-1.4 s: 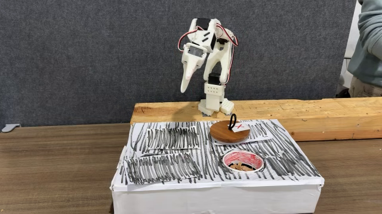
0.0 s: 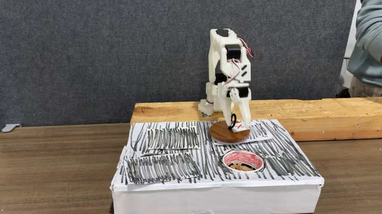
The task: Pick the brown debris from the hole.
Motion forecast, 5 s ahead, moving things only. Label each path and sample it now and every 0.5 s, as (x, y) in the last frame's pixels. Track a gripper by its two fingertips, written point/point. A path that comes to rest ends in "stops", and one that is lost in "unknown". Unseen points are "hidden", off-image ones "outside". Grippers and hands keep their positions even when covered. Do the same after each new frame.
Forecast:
brown debris piece: (241, 168) (241, 168) (241, 168) (241, 168) (241, 168) (241, 168) (241, 168) (241, 168) (241, 168) (241, 167) (235, 161)
white robot gripper: (229, 126)/(248, 128) (229, 130)/(251, 133) (235, 140)/(261, 141) (239, 139)/(263, 141) (249, 154)/(264, 158) (249, 152)/(256, 158) (245, 153)/(248, 159) (244, 159)/(246, 166) (243, 166)/(244, 172) (242, 168)/(243, 174) (237, 165)/(237, 169)

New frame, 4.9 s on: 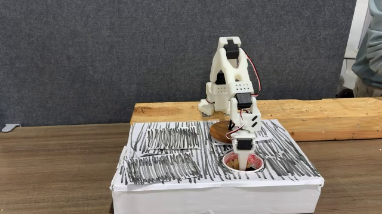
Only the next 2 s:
brown debris piece: (240, 166) (215, 142) (190, 117) (170, 104) (172, 141)
white robot gripper: (242, 169)/(242, 174) (217, 145)/(216, 148) (191, 121)/(190, 123) (171, 102)/(167, 101) (168, 102)/(160, 89)

